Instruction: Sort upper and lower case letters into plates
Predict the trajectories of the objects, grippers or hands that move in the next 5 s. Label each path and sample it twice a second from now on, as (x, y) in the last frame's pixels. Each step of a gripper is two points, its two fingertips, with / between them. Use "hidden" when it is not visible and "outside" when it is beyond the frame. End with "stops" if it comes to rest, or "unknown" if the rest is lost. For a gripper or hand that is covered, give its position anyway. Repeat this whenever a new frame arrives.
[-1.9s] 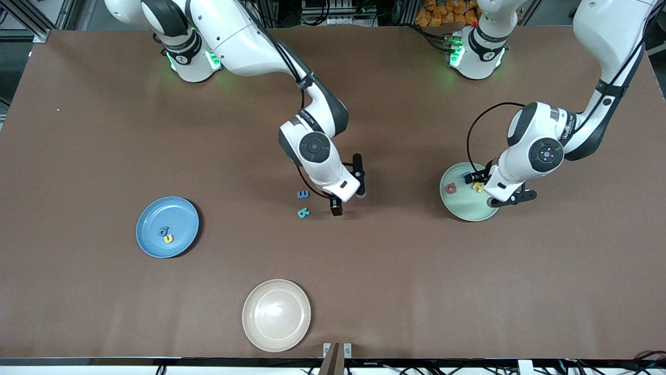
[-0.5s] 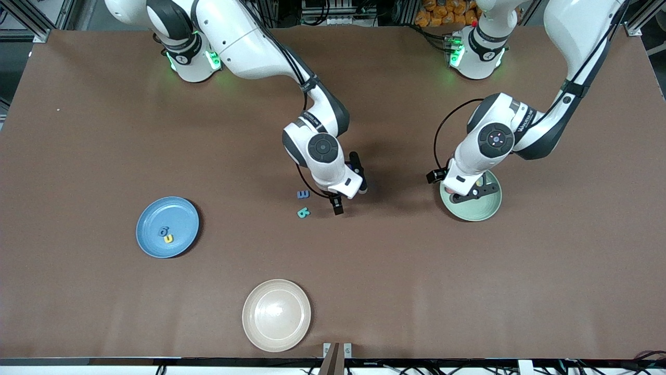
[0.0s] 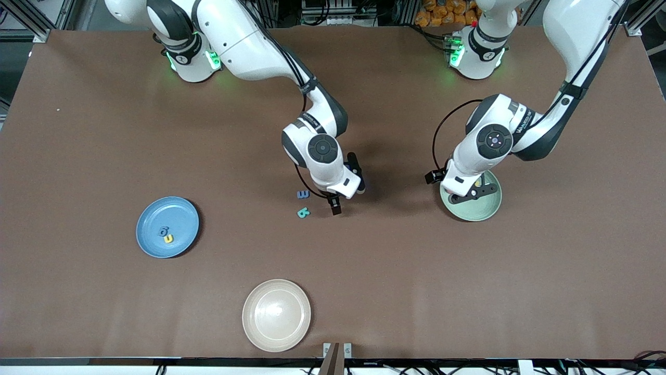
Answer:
robot's left gripper: (433, 181)/(460, 173) (433, 182)/(460, 173) (433, 182)/(460, 174) (407, 184)/(433, 174) (362, 189)/(384, 172) (332, 204)/(346, 181) (317, 222)/(320, 197) (311, 230)/(304, 205) (309, 233)/(299, 209) (308, 233)/(298, 211) (305, 230)/(298, 214)
robot's right gripper: (335, 208)/(329, 184) (334, 206)/(329, 189) (333, 202)/(331, 195) (300, 224)/(301, 216) (225, 240)/(229, 232) (168, 235)/(173, 228) (148, 236)/(163, 218) (147, 238)/(166, 215) stops

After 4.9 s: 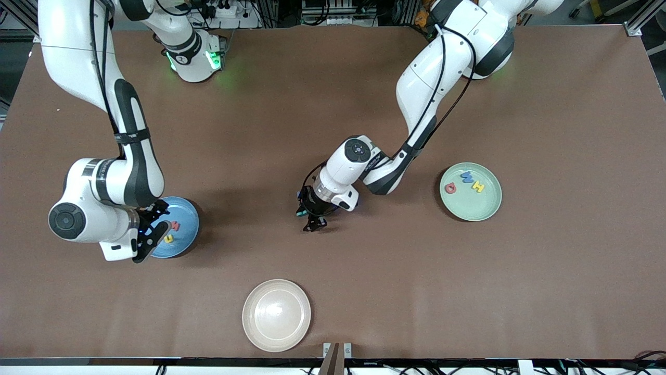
teal letter: (303, 213) (303, 213) hidden hidden hidden (365, 215) (433, 193) (467, 182) (475, 181) (482, 179) (482, 180)
robot's left gripper: (305, 230)/(298, 214) (305, 229)/(298, 214) (301, 224)/(299, 219) (303, 225)/(302, 223) (317, 229)/(317, 226) (362, 219)/(362, 216) (435, 191)/(437, 189) (477, 183)/(480, 182) (472, 182)/(475, 181) (482, 179)/(485, 178) (476, 181)/(496, 175)
robot's right gripper: (148, 236)/(166, 212) (148, 236)/(166, 213) (148, 236)/(166, 213) (149, 235)/(167, 212) (168, 234)/(185, 210) (209, 226)/(228, 204) (255, 212)/(277, 193) (281, 201)/(306, 188) (282, 201)/(307, 191) (293, 196)/(318, 188) (291, 197)/(316, 191)

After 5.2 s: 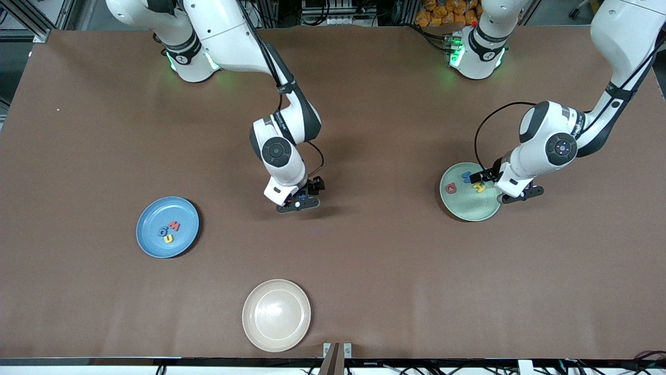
robot's left gripper: (475, 181)/(499, 174) (476, 184)/(502, 178) (495, 189)/(527, 182) (508, 183)/(546, 175) (521, 174)/(563, 171) (528, 171)/(569, 164) (546, 166)/(587, 159) (552, 164)/(594, 159) (553, 162)/(596, 158) (555, 162)/(599, 158) (569, 159)/(614, 156)
robot's right gripper: (291, 197)/(316, 191) (291, 196)/(317, 192) (287, 197)/(313, 194) (288, 197)/(314, 195) (291, 196)/(317, 194) (289, 197)/(314, 194) (298, 194)/(309, 193) (294, 198)/(305, 197) (259, 214)/(271, 212) (193, 224)/(205, 219) (155, 224)/(168, 219)

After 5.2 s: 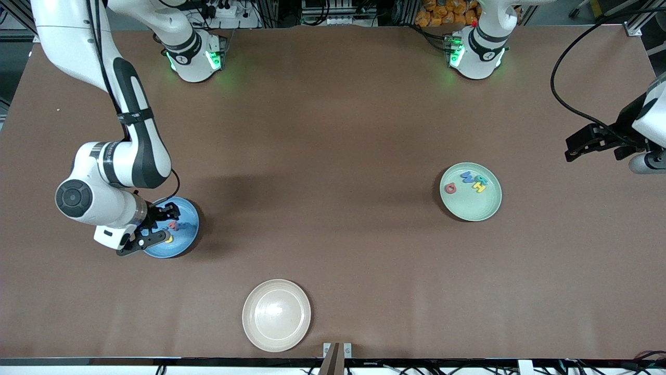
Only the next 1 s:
robot's right gripper: (157, 225)/(175, 218) (118, 217)/(150, 205) (75, 177)/(114, 167)

